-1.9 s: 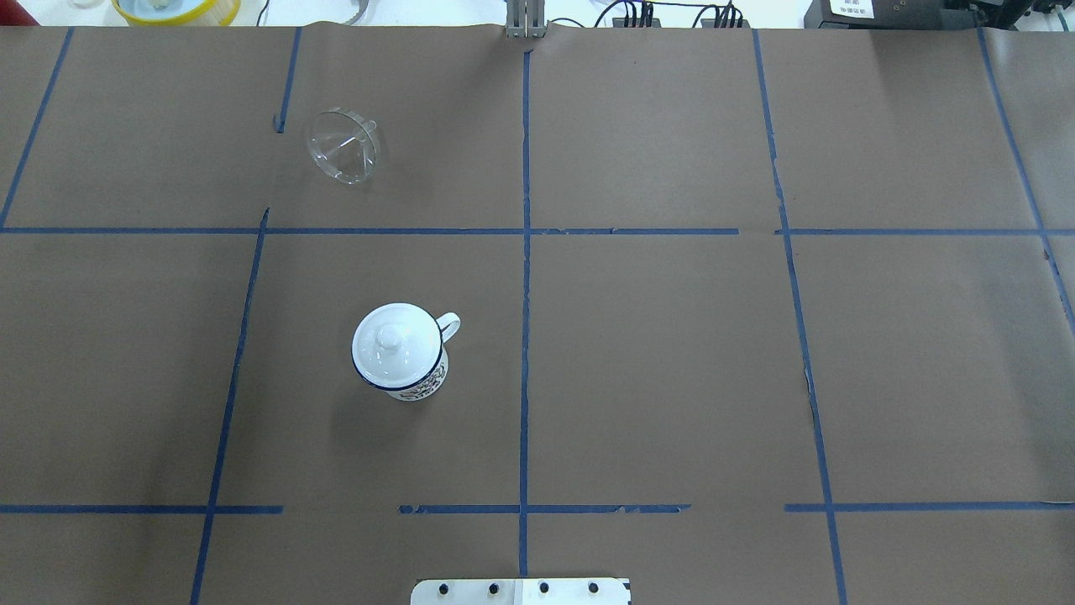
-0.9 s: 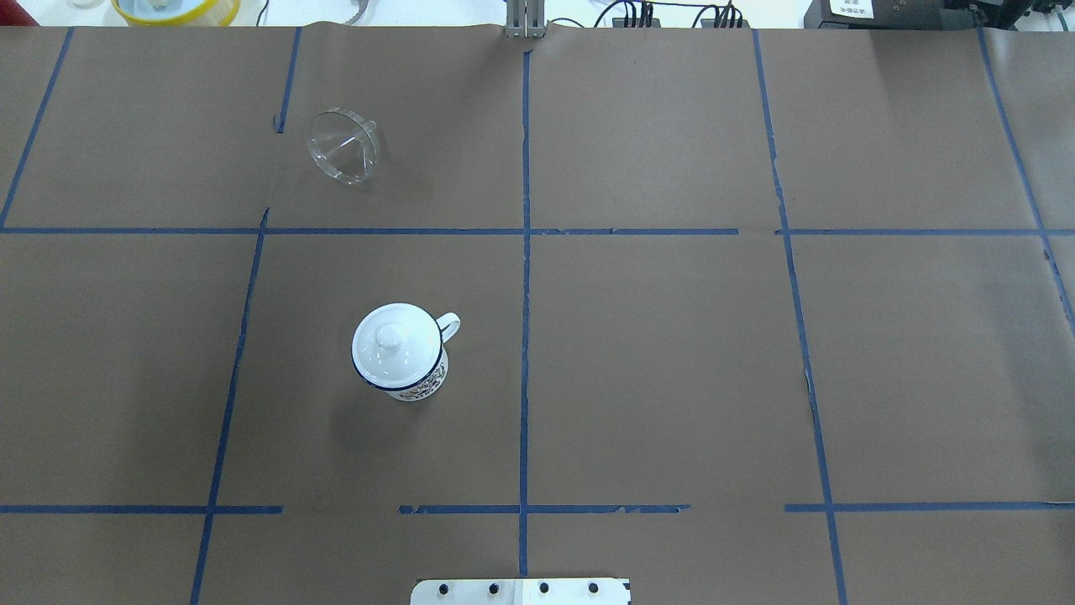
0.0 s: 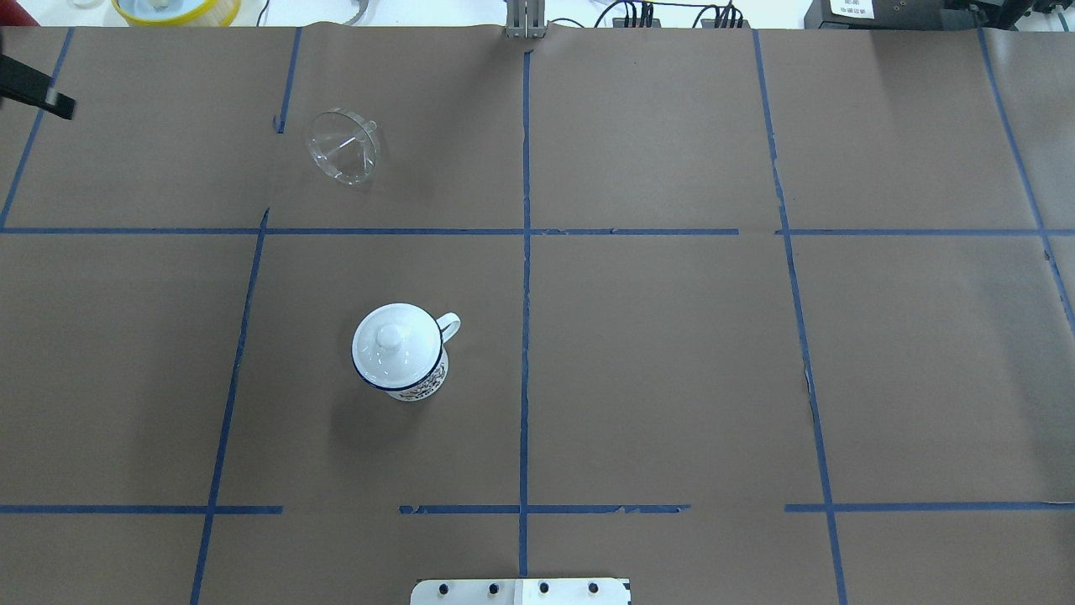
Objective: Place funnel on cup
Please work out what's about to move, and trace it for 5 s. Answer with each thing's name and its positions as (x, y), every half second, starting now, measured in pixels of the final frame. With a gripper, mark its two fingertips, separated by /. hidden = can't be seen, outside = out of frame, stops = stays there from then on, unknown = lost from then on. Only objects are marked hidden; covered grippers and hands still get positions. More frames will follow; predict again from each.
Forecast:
white round lid: (396, 344) (396, 344) (396, 344) (396, 344) (396, 344) (396, 344) (396, 344) (396, 344) (396, 344) (400, 344) (353, 344)
robot's left gripper: outside/(64, 110) (210, 170)/(286, 159) (344, 265)/(420, 245) (365, 326)/(436, 307) (364, 339)/(433, 320) (363, 339)/(430, 321) (363, 340)/(428, 323) (369, 340)/(424, 326) (374, 341)/(422, 329) (384, 339)/(410, 332) (343, 325)/(372, 319)

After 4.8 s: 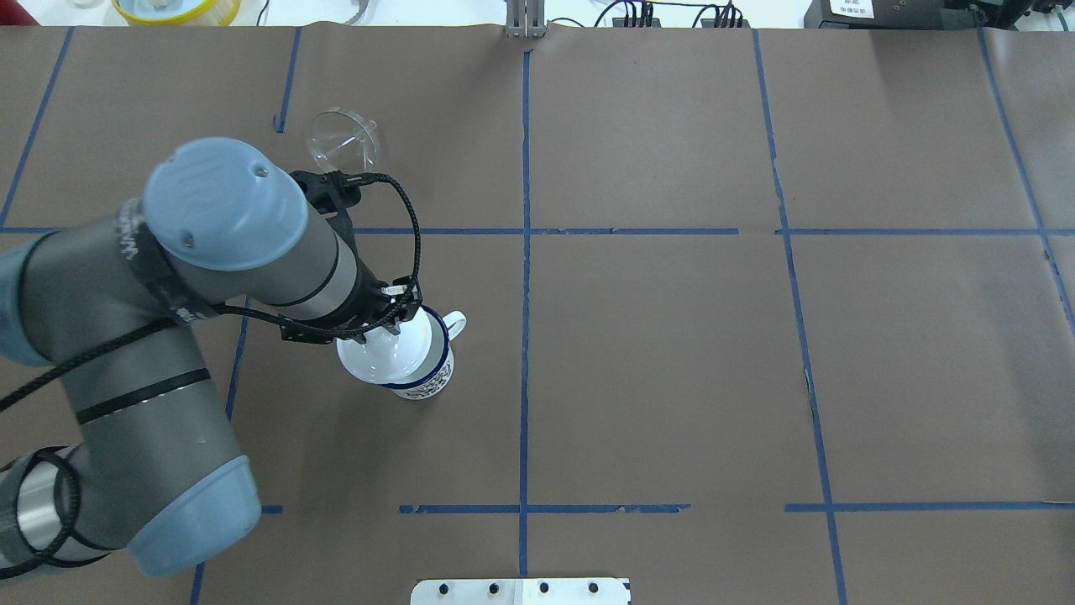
white round lid: (385, 339) (300, 351) (273, 353) (287, 351) stops
robot's left gripper: (366, 333)/(394, 326) (270, 337)/(302, 334) (253, 345)/(280, 345) (269, 347)/(293, 347) (269, 349)/(293, 349) (261, 341)/(307, 340) (233, 239)/(299, 221) (282, 155)/(320, 98) (314, 143)/(334, 86) (318, 154)/(335, 101) (339, 142)/(355, 91)

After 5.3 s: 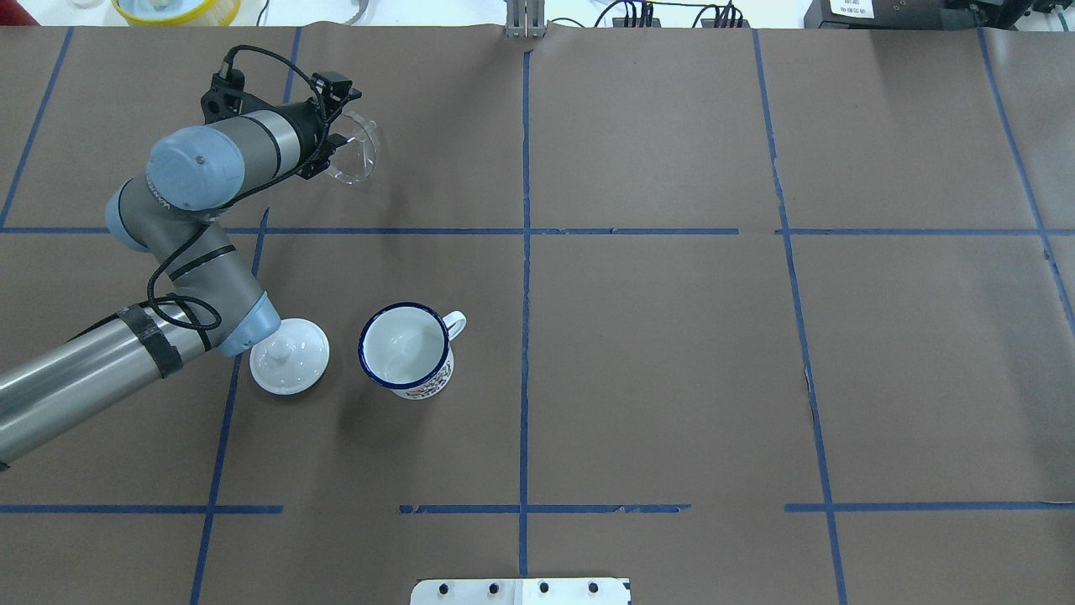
clear glass funnel: (344, 146) (345, 146) (349, 139) (363, 110) (377, 82) (375, 146) (372, 219) (384, 294) (402, 341) stops
robot's left gripper: (342, 137)/(356, 93) (345, 126)/(353, 99) (346, 112)/(348, 106) (352, 67)/(352, 65) (385, 30)/(385, 27) (406, 55)/(408, 52) (419, 171)/(422, 169) (430, 280)/(434, 279) (434, 313)/(437, 312) stops

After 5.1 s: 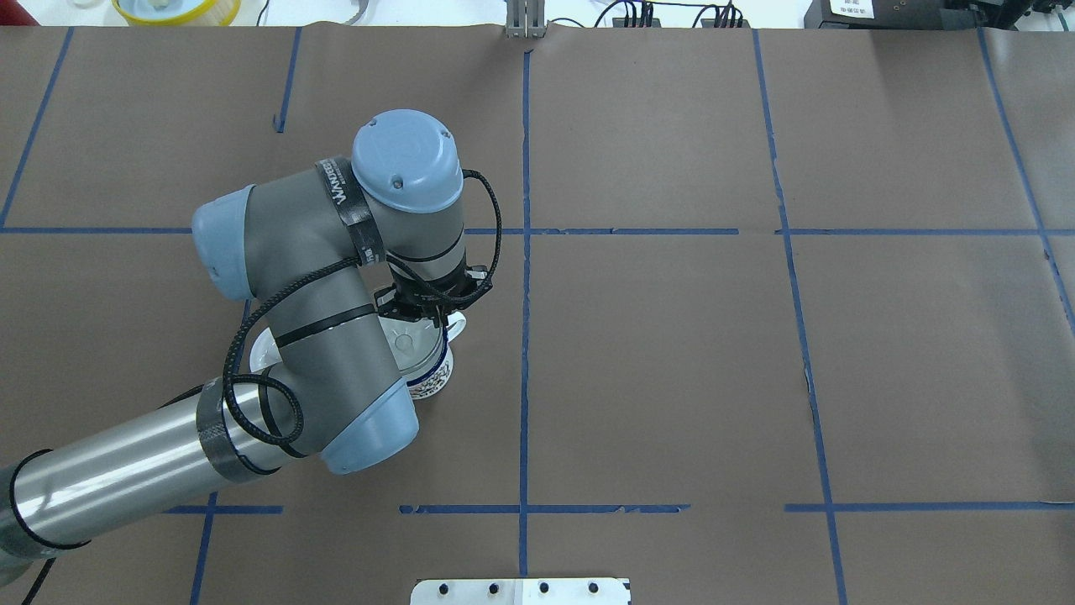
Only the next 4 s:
robot's left gripper: (438, 320)/(441, 320) (429, 323)/(449, 318) (358, 303)/(431, 289) (169, 209)/(250, 214) outside outside outside outside outside

